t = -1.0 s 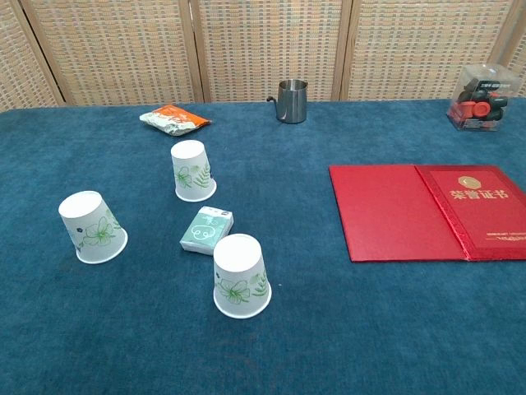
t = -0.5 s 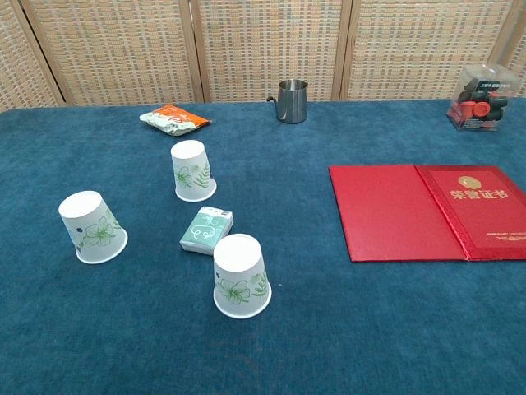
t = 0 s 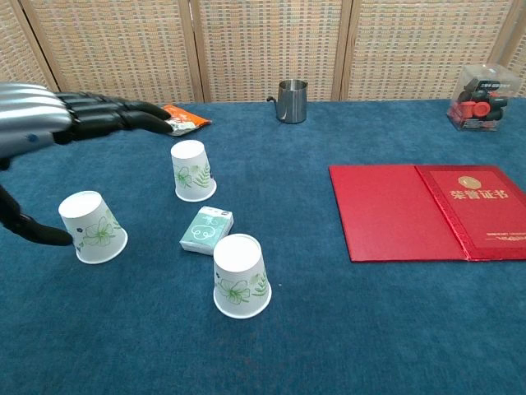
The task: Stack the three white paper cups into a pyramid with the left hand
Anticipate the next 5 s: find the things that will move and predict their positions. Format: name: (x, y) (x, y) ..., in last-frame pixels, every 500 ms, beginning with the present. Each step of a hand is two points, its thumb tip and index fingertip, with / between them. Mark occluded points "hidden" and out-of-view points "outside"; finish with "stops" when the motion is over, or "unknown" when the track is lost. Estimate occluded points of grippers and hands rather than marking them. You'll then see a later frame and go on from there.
white paper cup: (241, 276) (241, 276) (237, 279) (221, 236) (119, 168) (12, 178) (15, 215) (37, 217) (45, 219) stops
left robot hand: (71, 239)/(172, 130) (182, 274)/(260, 220) (205, 281)/(252, 241) (199, 241)/(229, 204) (98, 174)/(115, 136) (0, 184)/(6, 149) (5, 222)/(18, 183) (17, 226)/(52, 176) (35, 196)/(79, 118) (87, 166)/(126, 82) (164, 172)/(196, 114)

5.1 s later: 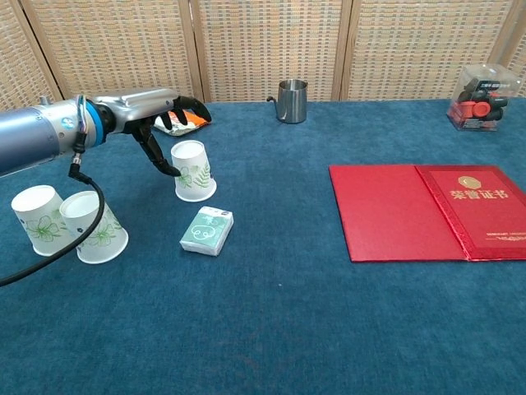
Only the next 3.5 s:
white paper cup: (192, 170) (188, 165) (173, 136) (52, 100) (39, 155) (45, 173) stops
left robot hand: (179, 174)/(210, 120) (188, 169)/(198, 143) (174, 139)/(180, 113) (44, 102)/(56, 71) (25, 159)/(43, 127) (37, 178)/(57, 146) (36, 185)/(74, 145) (14, 163)/(68, 85)

